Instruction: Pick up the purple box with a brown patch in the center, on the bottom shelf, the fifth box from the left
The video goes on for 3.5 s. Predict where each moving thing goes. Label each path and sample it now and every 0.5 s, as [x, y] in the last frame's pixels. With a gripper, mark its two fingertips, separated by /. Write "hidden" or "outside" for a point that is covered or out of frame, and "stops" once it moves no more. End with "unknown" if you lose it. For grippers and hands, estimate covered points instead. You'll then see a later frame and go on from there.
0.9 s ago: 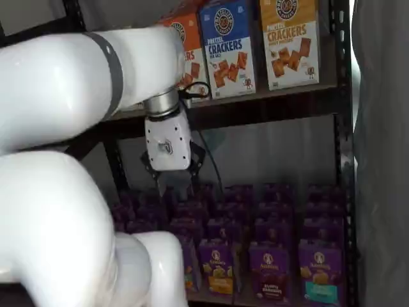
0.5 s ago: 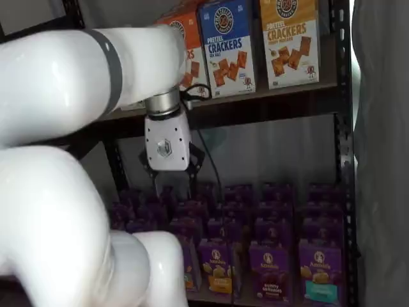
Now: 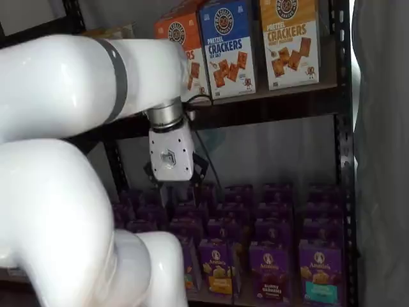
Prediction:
gripper: [167, 201]/[198, 201] [173, 219]/[204, 220] [183, 240]/[213, 242] [197, 258]/[225, 259] [210, 270]/[237, 271] [222, 272]/[248, 273] [227, 268]/[253, 269] [232, 262]/[256, 263]

